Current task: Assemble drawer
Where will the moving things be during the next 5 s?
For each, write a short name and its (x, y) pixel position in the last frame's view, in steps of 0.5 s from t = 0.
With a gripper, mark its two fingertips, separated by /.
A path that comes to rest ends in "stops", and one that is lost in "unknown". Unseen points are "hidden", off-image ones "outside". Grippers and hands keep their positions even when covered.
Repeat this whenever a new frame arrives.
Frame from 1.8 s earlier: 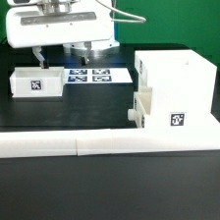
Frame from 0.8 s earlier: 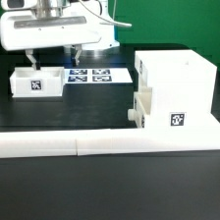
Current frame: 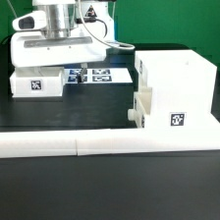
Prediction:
white drawer with knob: (37, 82) (37, 82) (38, 82) (40, 82) (50, 79) (59, 79) (66, 81) (77, 85) (86, 85) (90, 86) (95, 88)
robot gripper: (44, 86)/(80, 83) (53, 85)/(72, 83) (61, 84)/(65, 84) (63, 83)/(68, 83) (74, 78)/(79, 78) (82, 76)/(87, 75) (87, 77)/(92, 75) (93, 78)/(97, 76) (94, 77)/(96, 75) (94, 78)/(95, 75) (95, 79)/(96, 76)

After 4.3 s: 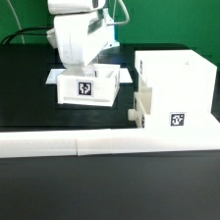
white drawer with knob: (89, 85) (93, 87) (98, 89) (100, 91) (104, 91) (109, 92) (112, 92) (114, 92) (118, 92) (119, 92) (120, 92)
robot gripper: (93, 77)/(95, 75) (95, 79)/(96, 76) (96, 80)/(96, 77) (96, 80)/(96, 78) (99, 81)/(100, 78) (103, 82)/(103, 79) (105, 82)/(105, 79) (107, 83)/(108, 80) (110, 83)/(110, 80) stops

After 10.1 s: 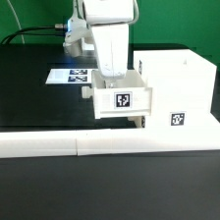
white drawer with knob: (120, 93) (120, 93) (127, 93) (131, 93) (132, 92) (132, 92) (132, 92) (132, 92) (132, 92) (148, 92) (160, 92)
robot gripper: (111, 84)/(109, 81) (110, 84)/(109, 81) (116, 84)/(114, 81) (120, 84)/(118, 81) (123, 91)/(119, 78) (118, 76)/(116, 58) (98, 70)/(99, 53) (81, 74)/(84, 60) (85, 95)/(87, 82) (102, 99)/(103, 91) (115, 99)/(114, 94)

